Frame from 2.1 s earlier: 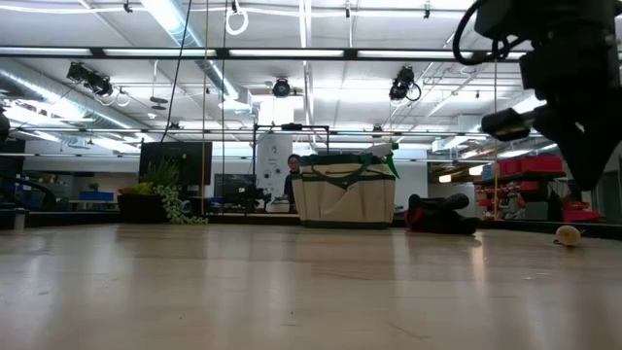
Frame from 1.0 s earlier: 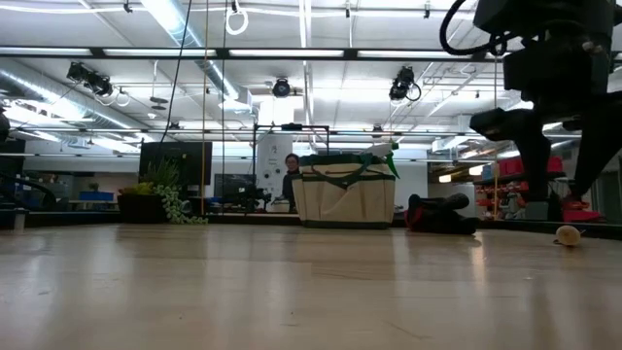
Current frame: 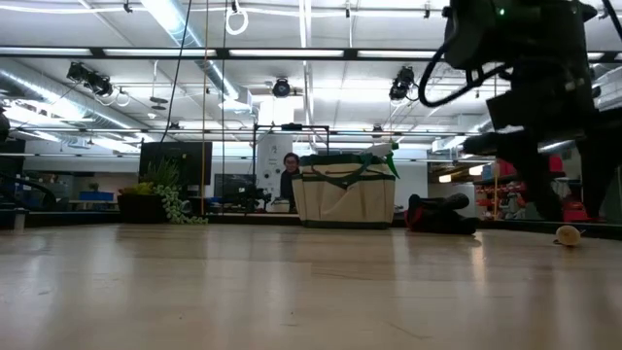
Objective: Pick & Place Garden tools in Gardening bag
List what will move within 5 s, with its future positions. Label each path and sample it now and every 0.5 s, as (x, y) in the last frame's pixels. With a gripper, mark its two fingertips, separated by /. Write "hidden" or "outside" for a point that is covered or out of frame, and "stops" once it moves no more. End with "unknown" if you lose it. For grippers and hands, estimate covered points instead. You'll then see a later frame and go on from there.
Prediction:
wooden-handled garden trowel: (570, 235) (570, 235) (571, 236) (572, 237) (573, 237) (555, 226) (537, 211) (534, 188) (534, 145) (538, 104) (495, 62)
robot's right gripper: (591, 218)/(548, 217) (594, 247)/(550, 244) (591, 248)/(558, 246) (580, 248)/(566, 247) (579, 248)/(565, 247) (545, 229)/(533, 228) (536, 223)/(525, 223) (517, 187)/(508, 187) (515, 137)/(506, 140) (516, 86)/(508, 91) (474, 9)/(468, 16)

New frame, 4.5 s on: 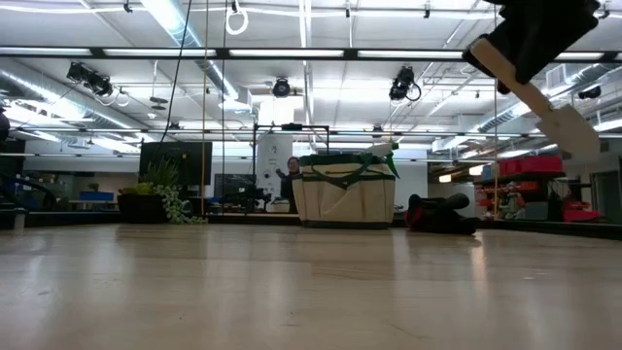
wooden-handled garden trowel: (538, 104) (495, 62) (451, 20) hidden hidden hidden hidden (364, 5) (359, 7) (354, 9) (352, 10)
robot's right gripper: (516, 86)/(508, 91) (474, 9)/(468, 16) outside outside outside outside outside outside outside outside outside

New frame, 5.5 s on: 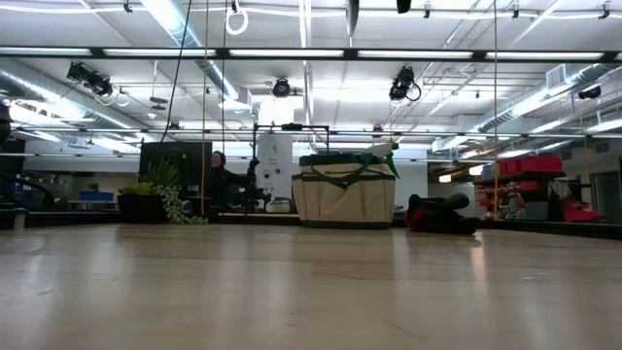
wooden-handled garden trowel: (352, 10) (350, 9) (341, 7) (340, 8) stops

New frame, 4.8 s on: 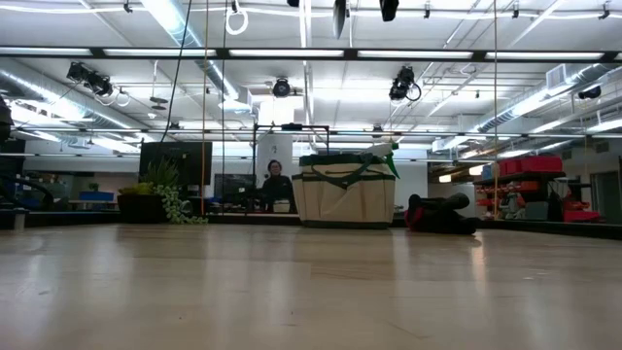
wooden-handled garden trowel: (339, 12) (339, 11) (329, 7) (309, 4) (302, 7) (300, 10) (298, 12) (306, 23) (320, 46) (328, 78) (336, 117)
robot's left gripper: outside outside outside outside outside outside outside outside (332, 14)/(335, 8) (342, 50)/(344, 47) (348, 88)/(351, 86)

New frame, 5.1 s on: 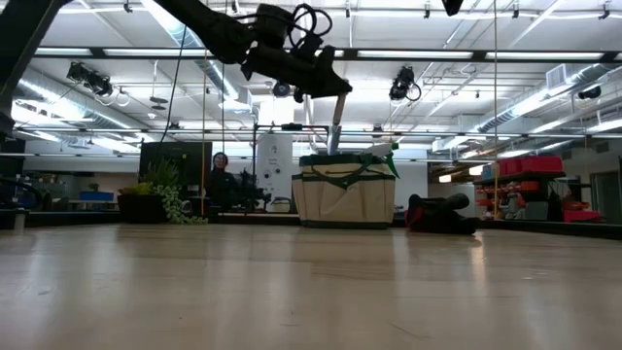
wooden-handled garden trowel: (337, 122) (339, 131) (339, 131) (338, 115) (327, 94) (312, 93) (312, 107) (315, 131) (315, 145) (314, 160) (312, 178)
robot's left gripper: (349, 92)/(352, 90) (350, 102)/(354, 99) (350, 103)/(353, 101) (346, 80)/(350, 77) (343, 60)/(346, 56) (313, 64)/(315, 61) (320, 73)/(322, 70) (322, 106)/(325, 104) (323, 111)/(326, 109) (322, 117)/(325, 114) (319, 120)/(327, 116)
robot's right gripper: outside outside outside outside outside outside outside (392, 1)/(392, 1) (392, 1)/(392, 1) (392, 1)/(392, 1) (394, 6)/(394, 6)

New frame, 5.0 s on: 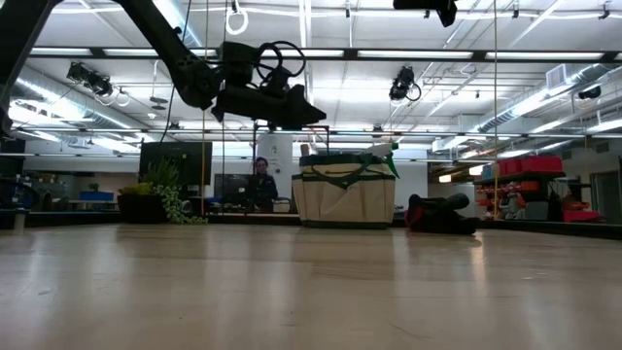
robot's left gripper: (319, 120)/(327, 116) (316, 101)/(323, 96) (308, 76)/(314, 68) (297, 44)/(302, 34) (299, 27)/(304, 15) (304, 21)/(309, 8) (304, 20)/(311, 7) (303, 21)/(310, 8) (302, 27)/(309, 15) stops
robot's right gripper: (394, 6)/(394, 6) (394, 6)/(394, 6) (395, 9)/(395, 9) (402, 27)/(402, 28) (411, 42)/(413, 46) (422, 56)/(429, 64) (442, 77)/(456, 86) (448, 121)/(467, 131) (451, 170)/(473, 179) (430, 149)/(452, 162) (415, 155)/(440, 168)

